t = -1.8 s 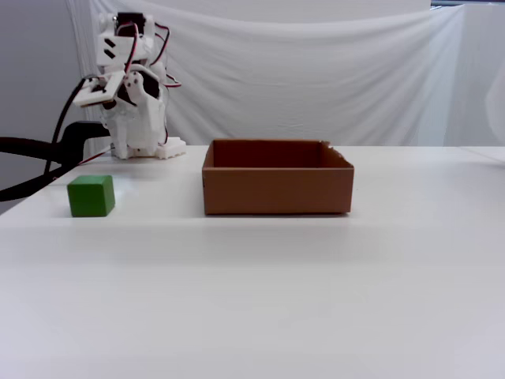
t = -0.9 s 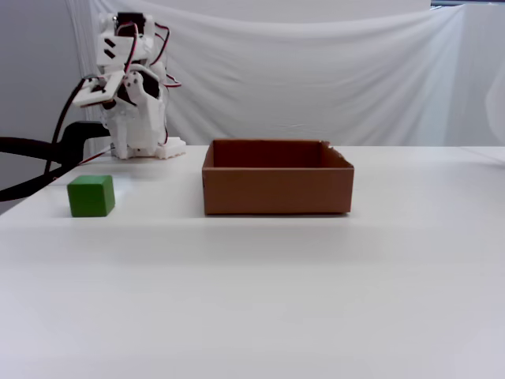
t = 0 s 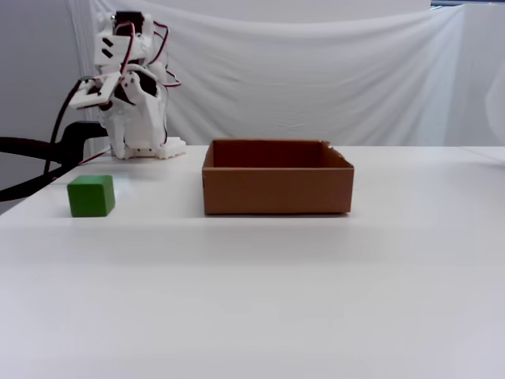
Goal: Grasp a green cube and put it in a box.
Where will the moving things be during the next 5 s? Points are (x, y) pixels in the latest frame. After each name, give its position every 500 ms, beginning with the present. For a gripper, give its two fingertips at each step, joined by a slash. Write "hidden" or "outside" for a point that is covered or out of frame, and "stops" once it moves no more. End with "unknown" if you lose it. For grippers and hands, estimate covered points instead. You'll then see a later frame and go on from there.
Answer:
green cube: (92, 196) (92, 196) (92, 196) (92, 196) (92, 196) (92, 196) (92, 196) (92, 196) (92, 197) (110, 168) (164, 143)
white robot gripper: (120, 157)/(156, 151) (101, 130)/(156, 124) (73, 134)/(139, 125) (61, 166)/(131, 160) (61, 185)/(129, 183) (67, 191)/(125, 192) (71, 193)/(120, 195) (71, 194)/(117, 197) (70, 196)/(113, 200) (89, 166)/(133, 172) (144, 143)/(187, 147)

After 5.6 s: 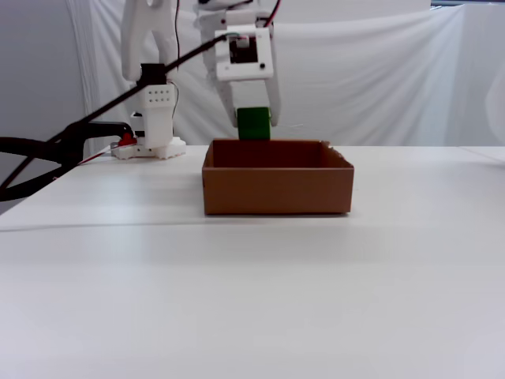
green cube: (254, 124) (264, 161) (266, 175) stops
white robot gripper: (236, 127)/(275, 126) (245, 162)/(284, 161) (227, 159)/(268, 157) (190, 130)/(235, 128) (128, 115)/(187, 109) (104, 125)/(150, 123) (118, 148)/(152, 147) (118, 156)/(150, 157) stops

